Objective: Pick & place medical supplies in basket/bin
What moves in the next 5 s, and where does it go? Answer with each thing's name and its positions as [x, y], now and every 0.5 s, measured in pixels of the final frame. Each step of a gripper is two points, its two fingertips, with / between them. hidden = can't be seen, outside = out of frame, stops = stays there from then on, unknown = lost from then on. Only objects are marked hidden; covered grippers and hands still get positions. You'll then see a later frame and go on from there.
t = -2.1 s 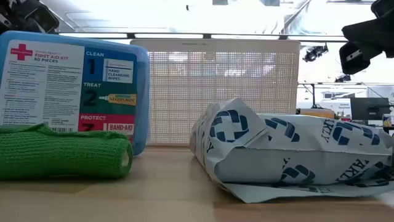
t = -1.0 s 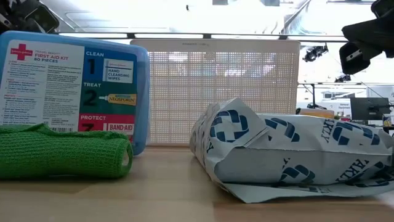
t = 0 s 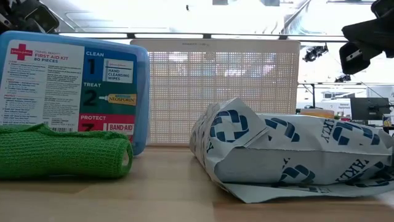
robot's left gripper: [77, 55]/[72, 50] [81, 54]/[77, 49] [86, 26]/[82, 20] outside outside outside outside outside outside outside outside
robot's right gripper: [344, 32]/[344, 32] [344, 32]/[344, 32] [343, 32]/[343, 32] [340, 32]/[340, 32] [340, 32]/[340, 32] outside outside outside outside outside outside

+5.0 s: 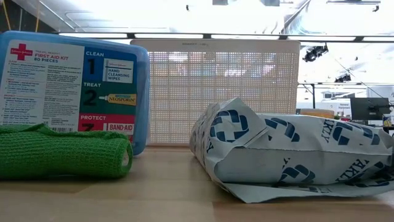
robot's left gripper: outside outside outside outside outside outside outside [87, 6]/outside [78, 31]/outside [85, 45]/[78, 16] [73, 70]/[61, 55]

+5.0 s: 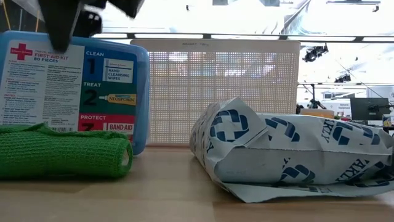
blue first aid kit: [71, 94] [71, 94] [90, 73] [122, 36] [154, 0] hidden [193, 1] [192, 13] [197, 43] [191, 63] [187, 73]
robot's left gripper: [73, 70]/[61, 55] [60, 92]/[50, 81] [68, 91]/[64, 84] [75, 53]/[73, 40] outside outside outside [186, 20]/[196, 11] [191, 42]/[202, 35] [185, 55]/[197, 51] [177, 59]/[191, 56]

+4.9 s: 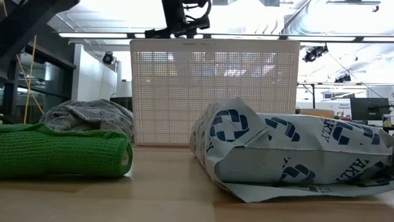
blue first aid kit: [187, 73] [187, 73] [183, 93] [186, 105] [187, 107] [188, 109] stops
robot's left gripper: [177, 60]/[190, 56] [175, 62]/[189, 59] [176, 84]/[190, 83] [177, 90]/[192, 90] [180, 93]/[195, 93] [182, 99]/[197, 98] [177, 98]/[192, 99] [177, 98]/[192, 99] [178, 98]/[193, 99] [179, 99]/[200, 98] [177, 99]/[203, 98]

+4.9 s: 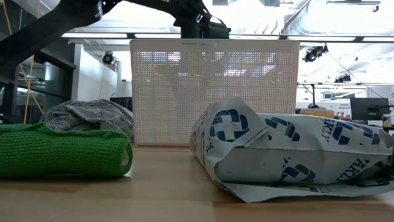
robot's left gripper: [177, 99]/[203, 98] [178, 95]/[205, 93] [177, 75]/[202, 70] [199, 36]/[221, 17] outside outside outside outside outside [87, 15]/outside [93, 86]/[55, 60]

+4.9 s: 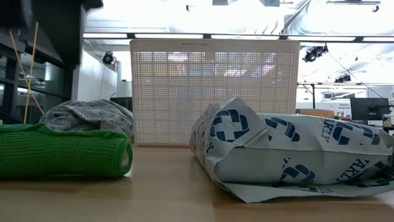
green bandage roll: [63, 152] [63, 152] [61, 154] [60, 156] [61, 154] [62, 152] [62, 152] [62, 138] [113, 5] hidden hidden
robot's left gripper: [84, 70]/[33, 32] [107, 125]/[90, 118] [96, 161]/[60, 181] [97, 172]/[62, 199] [97, 173]/[63, 201] [97, 173]/[63, 201] [92, 176]/[76, 194] [91, 151]/[86, 155] [148, 22]/[151, 13] outside outside

